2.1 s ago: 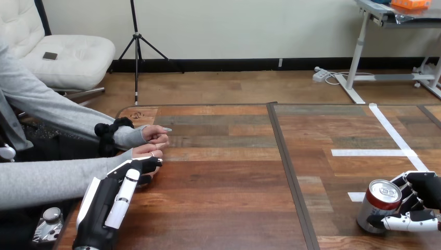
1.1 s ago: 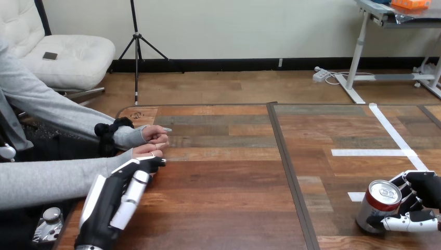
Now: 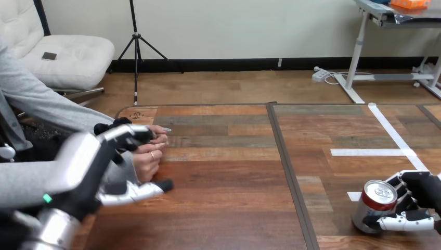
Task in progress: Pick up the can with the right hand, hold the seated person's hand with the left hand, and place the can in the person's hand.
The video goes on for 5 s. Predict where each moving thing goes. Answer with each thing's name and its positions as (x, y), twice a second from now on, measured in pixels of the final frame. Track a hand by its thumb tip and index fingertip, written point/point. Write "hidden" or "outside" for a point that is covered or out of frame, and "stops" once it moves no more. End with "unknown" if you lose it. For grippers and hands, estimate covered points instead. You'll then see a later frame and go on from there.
silver and red can: (374, 206) (362, 203) (361, 203) (360, 202) (359, 202) (360, 202) (361, 201) (362, 200) stops
left robot hand: (172, 184)/(154, 133) (130, 151)/(123, 88) (129, 156)/(121, 94) (128, 161)/(120, 101) (127, 166)/(118, 107) (137, 177)/(129, 123) (139, 185)/(128, 136) (139, 193)/(130, 144) (136, 209)/(131, 162) (128, 213)/(125, 164) (125, 215)/(121, 166)
right robot hand: (362, 220)/(381, 186) (351, 217)/(369, 182) (350, 216)/(368, 182) (349, 215)/(367, 181) (348, 215)/(366, 181) (349, 215)/(367, 181) (349, 214)/(368, 181) (350, 213)/(369, 180) stops
human hand on the right: (164, 145)/(161, 155) (165, 144)/(161, 155) (167, 147)/(162, 157) (168, 149)/(163, 160) (169, 151)/(164, 162) (172, 162)/(166, 173) (174, 162)/(169, 173) stops

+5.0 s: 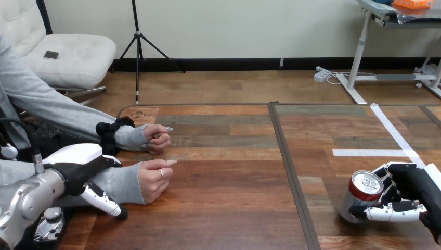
left robot hand: (125, 215)/(121, 166) (124, 216)/(122, 166) (117, 215)/(125, 165) (119, 209)/(125, 165) (120, 204)/(124, 164) (122, 199)/(124, 163) (123, 196)/(125, 161) (124, 192)/(125, 155) (126, 183)/(126, 144) (129, 171)/(129, 132) (135, 165)/(134, 126)
human hand on the right: (176, 162)/(170, 173) (176, 162)/(170, 173) (176, 163)/(170, 173) (180, 165)/(173, 175) (184, 167)/(176, 177) (187, 169)/(179, 178) (188, 169)/(179, 178) (188, 164)/(180, 174) (190, 151)/(184, 164) (194, 136)/(198, 152) (199, 127)/(212, 143)

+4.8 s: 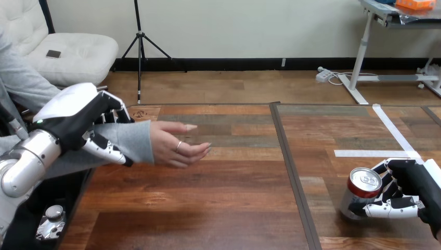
silver and red can: (360, 193) (354, 191) (346, 186) (333, 179) (322, 170) (314, 160) (307, 150) (299, 144) (290, 146) (282, 147) (274, 148)
left robot hand: (132, 164)/(132, 126) (139, 165)/(138, 125) (147, 166)/(143, 127) (153, 169)/(149, 130) (159, 171)/(154, 134) (164, 174)/(160, 137) (168, 176)/(166, 140) (172, 178)/(170, 142) (175, 178)/(172, 142) (179, 178)/(175, 142) (181, 178)/(177, 143)
right robot hand: (349, 207)/(367, 174) (343, 205)/(362, 172) (335, 201)/(354, 167) (322, 193)/(340, 159) (312, 185)/(329, 150) (304, 175)/(321, 139) (297, 165)/(313, 129) (289, 160)/(305, 123) (281, 161)/(296, 124) (272, 163)/(288, 125) (264, 165)/(280, 126)
human hand on the right: (196, 127)/(210, 144) (202, 126)/(216, 141) (209, 128)/(221, 141) (215, 133)/(227, 146) (220, 137)/(234, 151) (226, 139)/(240, 158) (231, 142)/(247, 164) (235, 143)/(253, 169) (238, 142)/(257, 170) (241, 141)/(260, 171) (243, 141)/(263, 172)

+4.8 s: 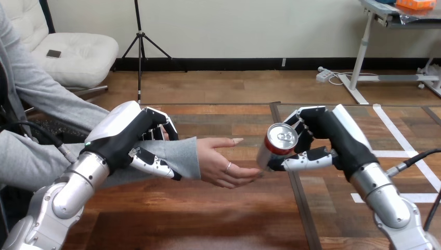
silver and red can: (277, 148) (270, 149) (262, 151) (255, 153) (252, 151) (249, 150) (248, 148) (248, 142) (247, 140) (248, 145) (249, 151)
right robot hand: (267, 164)/(283, 126) (260, 166)/(275, 127) (253, 168)/(268, 129) (246, 170)/(261, 131) (243, 169)/(258, 129) (241, 168)/(255, 128) (240, 166)/(253, 125) (239, 161)/(252, 120) (240, 150)/(250, 114) (242, 132)/(246, 107) (244, 115)/(243, 101)

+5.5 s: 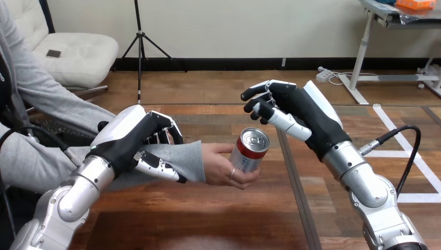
silver and red can: (249, 152) (248, 151) (245, 151) (237, 154) (219, 162) (201, 163) (187, 162) (176, 162) (166, 162) (156, 162) (156, 162)
left robot hand: (186, 181)/(182, 145) (185, 180)/(183, 145) (189, 182)/(186, 137) (195, 177)/(188, 128) (203, 165)/(190, 118) (203, 147)/(190, 109) (179, 141)/(178, 111) (156, 145)/(164, 127) (136, 149)/(151, 136) (116, 154)/(139, 142) (110, 154)/(132, 142)
right robot hand: (248, 105)/(241, 97) (258, 103)/(242, 97) (261, 103)/(242, 97) (264, 102)/(243, 96) (267, 101)/(245, 95) (273, 98)/(248, 91) (293, 97)/(261, 88) (313, 107)/(278, 96) (329, 122)/(290, 110) (345, 137)/(301, 124) (347, 142)/(303, 130)
human hand on the right: (240, 148)/(260, 172) (239, 148)/(260, 171) (237, 149)/(258, 170) (229, 154)/(250, 172) (212, 163)/(233, 178) (194, 165)/(215, 178) (179, 162)/(201, 175) (167, 162)/(189, 175) (158, 163)/(180, 175) (148, 164)/(171, 175) (148, 164)/(171, 175)

